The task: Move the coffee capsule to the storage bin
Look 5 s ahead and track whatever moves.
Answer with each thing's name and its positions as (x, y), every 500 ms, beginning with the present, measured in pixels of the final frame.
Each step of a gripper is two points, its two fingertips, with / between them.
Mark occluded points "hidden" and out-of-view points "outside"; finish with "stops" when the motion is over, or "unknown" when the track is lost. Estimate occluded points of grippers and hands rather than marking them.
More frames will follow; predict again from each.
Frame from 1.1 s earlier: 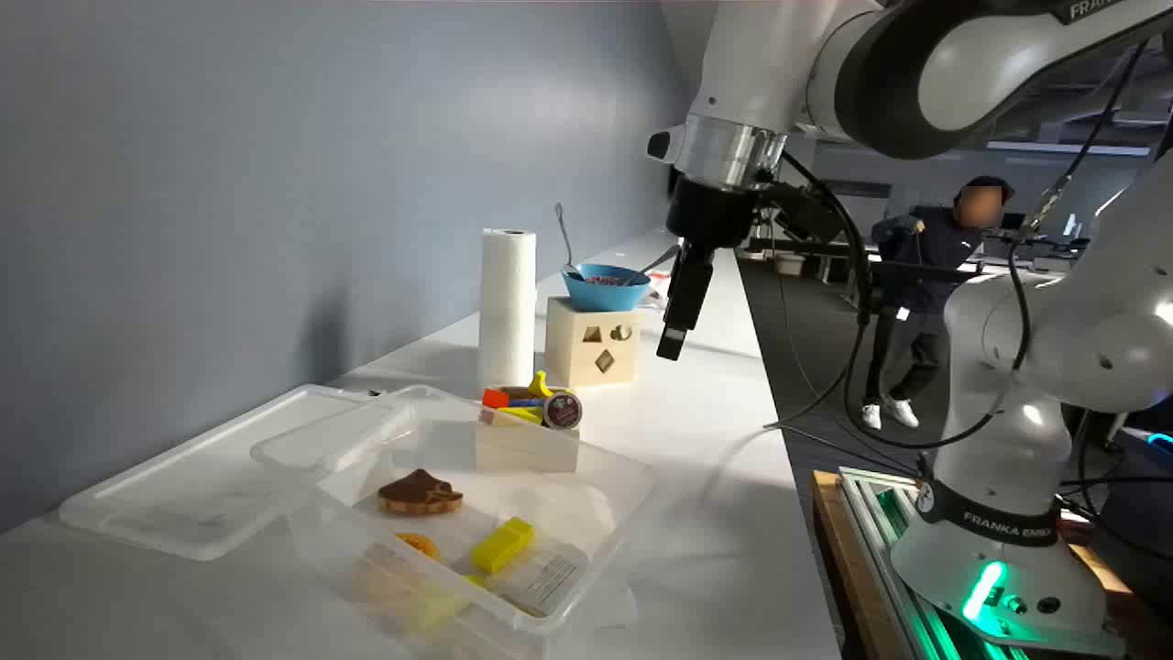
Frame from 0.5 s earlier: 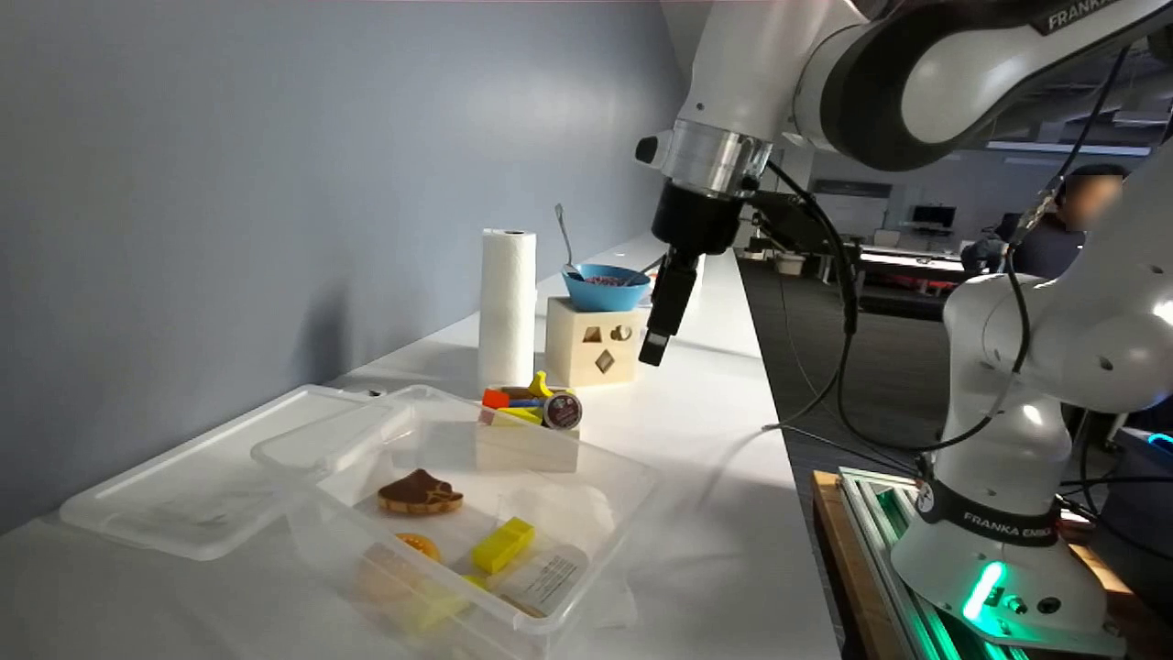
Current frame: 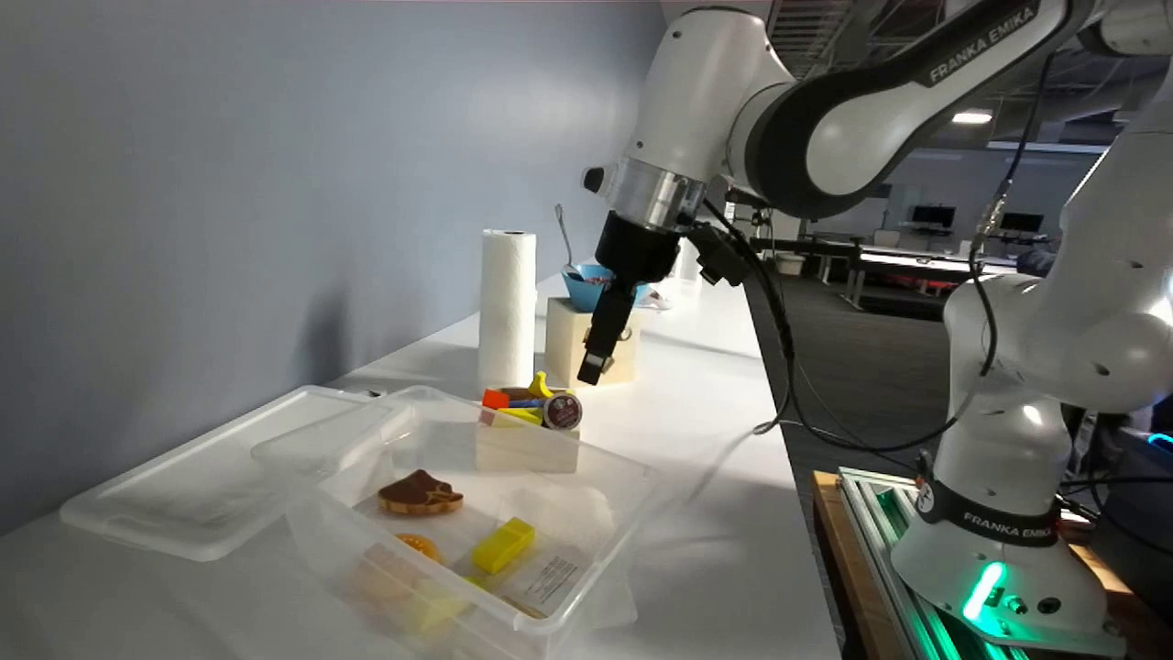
coffee capsule: (563, 409) (563, 409) (563, 409) (563, 409) (574, 405) (572, 402) (573, 384) (541, 368) (487, 358) (400, 436) (362, 461)
gripper: (599, 348)/(587, 378) (562, 364)/(554, 389) (543, 377)/(540, 391) (550, 374)/(549, 391) (561, 388)/(562, 393) (562, 386)/(562, 386) (569, 365)/(569, 365) (547, 326)/(547, 325) (489, 328)/(489, 327) (411, 405)/(410, 404) (376, 426)/(375, 425)

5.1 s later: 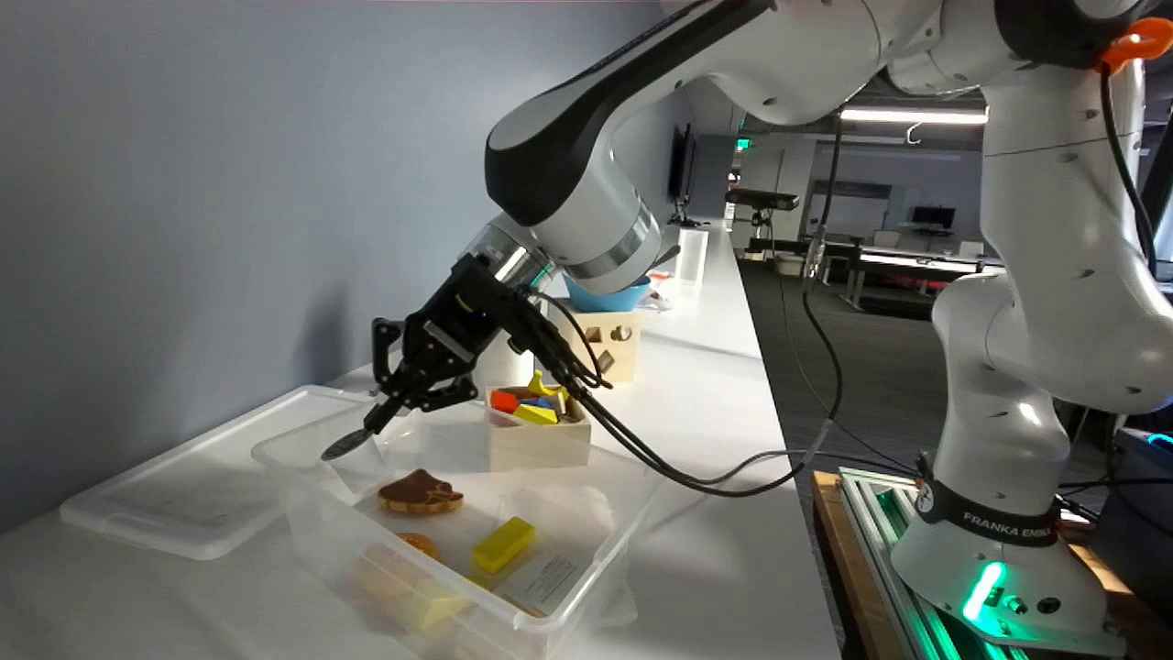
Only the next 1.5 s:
coffee capsule: (357, 464) (378, 501) stops
gripper: (373, 427)/(372, 427) (374, 420)/(345, 403) (463, 395)/(407, 378) (561, 296)/(528, 286)

